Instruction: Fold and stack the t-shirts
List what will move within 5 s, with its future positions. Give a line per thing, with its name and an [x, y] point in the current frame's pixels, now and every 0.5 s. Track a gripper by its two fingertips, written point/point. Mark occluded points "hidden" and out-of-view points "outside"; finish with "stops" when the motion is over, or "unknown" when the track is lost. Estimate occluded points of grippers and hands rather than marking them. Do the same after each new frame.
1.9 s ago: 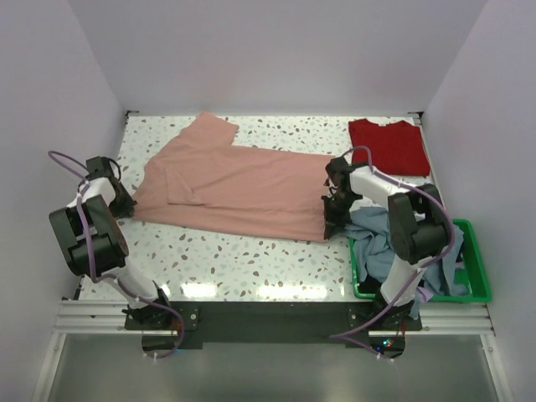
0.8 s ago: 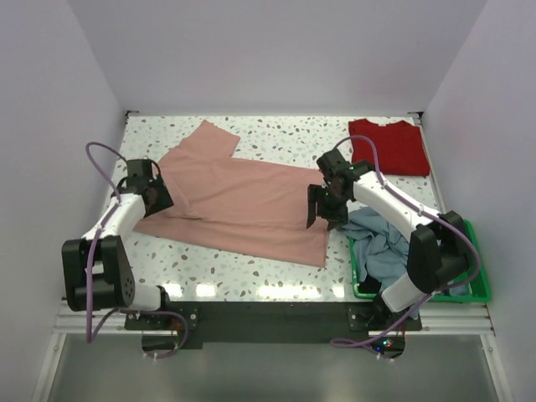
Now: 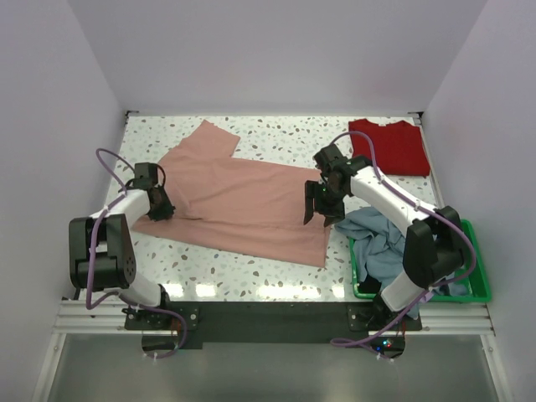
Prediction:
pink t-shirt: [229, 201] [229, 201] [229, 201] [229, 201] [229, 201] [229, 201] [229, 202] [227, 205] [224, 215] [225, 230] [226, 235]
robot's left gripper: [167, 216]/[170, 215] [179, 208]/[179, 208] [195, 190]/[195, 190] [206, 185]/[206, 185] [210, 183]/[216, 181] [201, 168]/[220, 161] [165, 194]/[185, 181] [157, 202]/[177, 188] [155, 220]/[176, 204] [154, 238]/[174, 218] [150, 249]/[169, 226]
robot's right gripper: [305, 223]/[323, 225] [306, 224]/[324, 226] [306, 222]/[324, 224] [306, 223]/[324, 224] [307, 222]/[325, 224] [306, 217]/[325, 218] [297, 217]/[314, 219] [298, 226]/[315, 227] [300, 232]/[316, 234] [303, 245]/[320, 246] [304, 242]/[321, 242]

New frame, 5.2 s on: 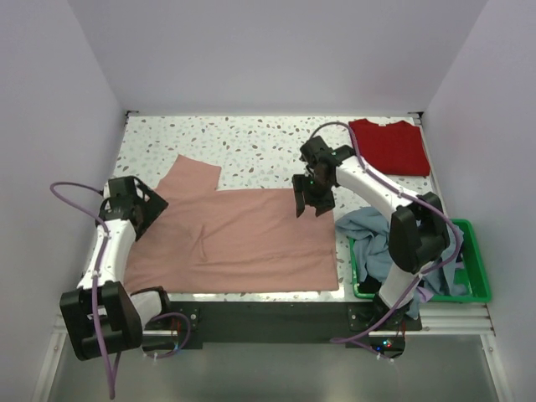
pink t-shirt: [226, 235] [226, 235] [226, 235] [226, 235] [226, 235] [226, 235] [226, 235] [226, 235] [226, 235] [226, 231] [228, 213]
robot's left gripper: [146, 229]/[164, 207] [158, 175]/[182, 161] [166, 169]/[189, 158] [168, 164]/[190, 153] [173, 163]/[193, 155] [174, 153]/[188, 147] [176, 158]/[184, 155] [176, 157]/[181, 155] [182, 154]/[182, 154] [183, 149]/[183, 149] [184, 122]/[184, 122]
robot's right gripper: [298, 215]/[316, 215] [320, 190]/[336, 192] [319, 186]/[331, 188] [322, 187]/[331, 189] [328, 188]/[328, 188] [327, 188]/[327, 188] [327, 188]/[327, 188] [327, 188]/[327, 188] [326, 189]/[326, 189] [328, 187]/[328, 187] [327, 168]/[327, 168]

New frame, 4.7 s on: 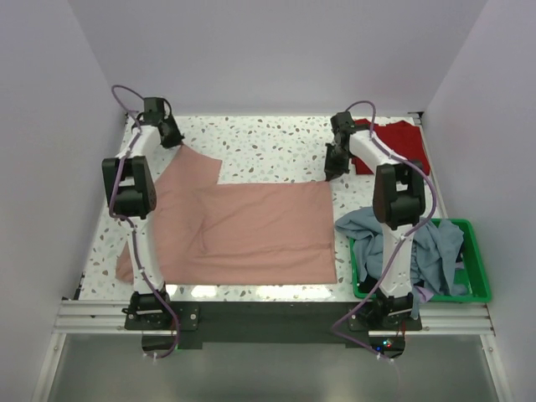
pink t-shirt: [226, 228] [229, 205] [231, 205] [231, 209] [229, 216] [228, 220] stops
robot's left gripper: [182, 142]/[182, 142] [184, 114]/[184, 114] [184, 140]/[184, 140] [167, 163]/[167, 163] [148, 176]/[148, 176] [136, 190]/[136, 190] [137, 206]/[137, 206] [125, 214]/[141, 205] [153, 200]/[167, 193] [165, 199]/[178, 193] [169, 200]/[180, 194]
robot's right gripper: [328, 180]/[328, 180] [327, 161]/[327, 161] [329, 173]/[329, 173] [328, 183]/[328, 183] [331, 194]/[331, 194] [331, 207]/[331, 207] [330, 217]/[330, 217] [326, 213]/[336, 214] [310, 205]/[320, 206] [310, 218]/[320, 219] [311, 222]/[321, 223]

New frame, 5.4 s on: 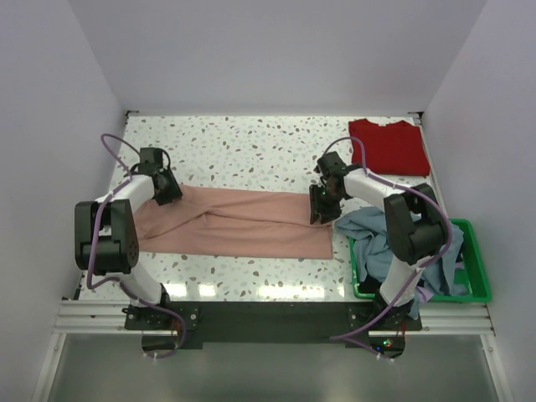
pink t-shirt: [228, 222] [228, 222] [228, 222] [229, 222] [229, 222] [229, 222] [229, 222] [231, 221] [242, 211] [250, 205] [250, 205]
robot's left gripper: [172, 200]/[180, 196] [176, 201]/[180, 199] [180, 200]/[180, 200] [190, 217]/[190, 217] [189, 228]/[195, 224] [189, 229]/[198, 223] [173, 216]/[182, 208] [161, 215]/[168, 208] [176, 207]/[184, 202] [182, 189]/[192, 183] [164, 216]/[175, 209]
robot's right gripper: [311, 222]/[321, 223] [311, 222]/[321, 223] [311, 222]/[321, 223] [311, 222]/[320, 222] [311, 222]/[320, 222] [310, 221]/[319, 221] [303, 205]/[314, 204] [288, 217]/[299, 216] [303, 204]/[312, 205] [309, 187]/[319, 188] [232, 219]/[242, 218]

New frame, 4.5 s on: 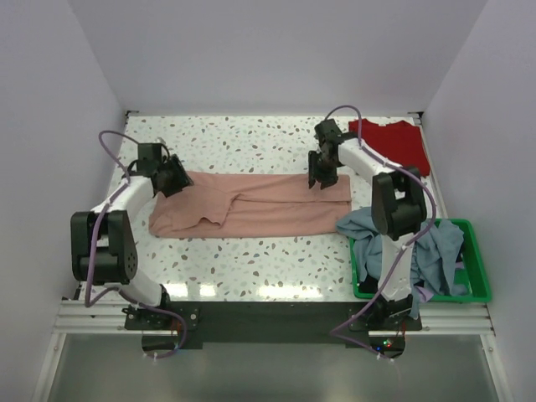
robot's left gripper: [181, 189]/[192, 183] [164, 216]/[175, 209] [163, 216]/[175, 209] [165, 220]/[176, 214] [169, 221]/[180, 215] [172, 225]/[183, 220] [173, 225]/[183, 221] [173, 226]/[183, 222] [171, 204]/[180, 200] [201, 208]/[209, 204] [202, 205]/[209, 200]
robot's right gripper: [309, 187]/[319, 188] [232, 219]/[242, 218] [223, 226]/[234, 226] [217, 219]/[228, 220] [224, 226]/[227, 226] [226, 227]/[226, 227] [228, 224]/[228, 224] [227, 225]/[234, 225] [255, 201]/[268, 201] [298, 184]/[310, 186] [297, 194]/[308, 196]

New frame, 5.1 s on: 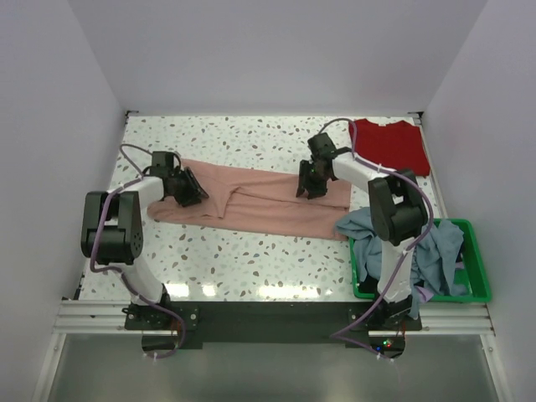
pink t-shirt: [250, 200] [244, 205] [235, 209] [241, 204] stops
robot's left gripper: [199, 201]/[206, 196] [193, 176]/[200, 172] [200, 163]/[207, 160] [228, 152]/[236, 151] [238, 149]/[251, 149] [214, 201]/[230, 199] [200, 236]/[218, 231] [198, 257]/[216, 251] [203, 281]/[216, 277] [207, 285]/[216, 282] [215, 283]/[215, 283]
robot's right gripper: [297, 196]/[307, 198] [274, 226]/[284, 227] [251, 252]/[263, 252] [243, 263]/[255, 264] [253, 255]/[270, 254] [281, 275]/[296, 274] [280, 281]/[290, 280] [283, 283]/[284, 283] stops

